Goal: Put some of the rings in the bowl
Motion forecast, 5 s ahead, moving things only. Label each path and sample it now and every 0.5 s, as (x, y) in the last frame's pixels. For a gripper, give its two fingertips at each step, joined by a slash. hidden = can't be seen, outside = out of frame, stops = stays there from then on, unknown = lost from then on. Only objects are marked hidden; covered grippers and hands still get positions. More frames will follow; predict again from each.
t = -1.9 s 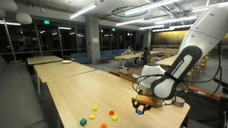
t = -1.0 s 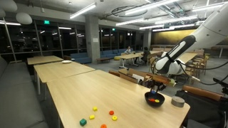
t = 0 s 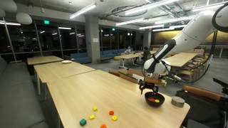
gripper: (152, 96)/(142, 94) (140, 105)/(129, 105) (130, 115)/(119, 119) (125, 123)/outside (120, 127)/outside outside outside outside outside outside outside

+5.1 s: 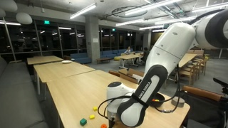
orange ring: hidden hidden hidden (141, 102) (148, 96) (151, 93) (151, 97) (151, 100) stops
gripper: outside outside (129, 118)/(123, 119) (143, 103)/(138, 102) (152, 96)/(147, 95) (154, 94)/(149, 92) (154, 95)/(144, 93) (143, 98)/(133, 98) (131, 106)/(120, 108) (122, 114)/(110, 118) (116, 121)/(104, 126)

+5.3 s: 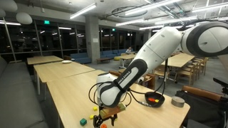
red ring: hidden hidden hidden hidden hidden hidden hidden hidden hidden (124, 107) (131, 101)
gripper: (112, 125)/outside outside outside outside outside outside outside outside outside (120, 114)/(115, 116) (134, 100)/(129, 100)

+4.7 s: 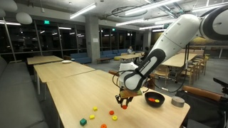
red ring: (124, 107) (138, 97) (146, 93) (149, 94) (150, 97) (150, 99) stops
gripper: (126, 106)/(122, 107) (140, 96)/(136, 96) (150, 93)/(145, 92) (154, 94)/(147, 93) (150, 95)/(140, 93) (134, 99)/(124, 98) (121, 106)/(110, 108) (113, 114)/(102, 119) (110, 120)/(98, 125) (108, 121)/(96, 126) (109, 124)/outside

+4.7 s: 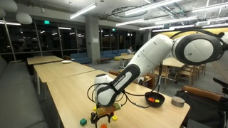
orange ring: (104, 127) (104, 127) (104, 127) (104, 127) (104, 127) (105, 125) (108, 119) (118, 105) (133, 98) (145, 95) (151, 97)
gripper: (109, 122)/(97, 127) (109, 125)/outside (110, 126)/outside (110, 124)/outside (110, 123)/outside (107, 124)/(102, 127) (110, 118)/(105, 120) (120, 104)/(116, 105) (137, 98)/(132, 98) (148, 95)/(143, 95) (154, 97)/(149, 95)

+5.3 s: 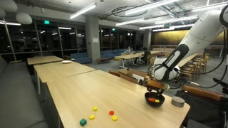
gripper: (157, 97)/(150, 95) (152, 95)/(142, 92) (136, 97)/(126, 96) (126, 103)/(116, 106) (120, 110)/(110, 114) (118, 114)/(109, 119) (117, 116)/(108, 121) (119, 117)/(109, 121) (120, 115)/(110, 120) (118, 116)/(111, 120) (117, 116)/(113, 118)

